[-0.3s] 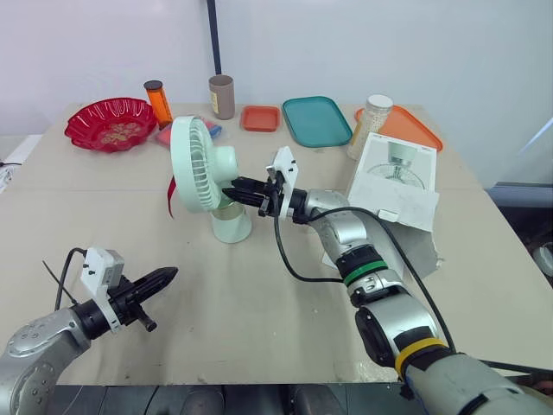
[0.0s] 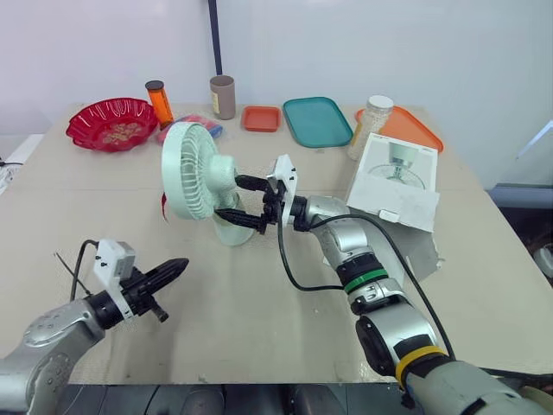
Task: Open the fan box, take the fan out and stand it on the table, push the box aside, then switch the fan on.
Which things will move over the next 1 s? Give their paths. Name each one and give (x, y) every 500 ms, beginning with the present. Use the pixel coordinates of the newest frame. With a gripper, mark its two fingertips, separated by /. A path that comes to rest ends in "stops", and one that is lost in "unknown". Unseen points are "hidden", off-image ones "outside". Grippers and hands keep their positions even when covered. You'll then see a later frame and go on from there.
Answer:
mint green desk fan: (205, 181) (212, 178) (215, 176)
left gripper: (187, 259)/(189, 260) (180, 251)/(185, 254) (126, 230)/(156, 251)
right gripper: (231, 179)/(214, 211) (247, 191)/(236, 223) (297, 192)/(285, 227)

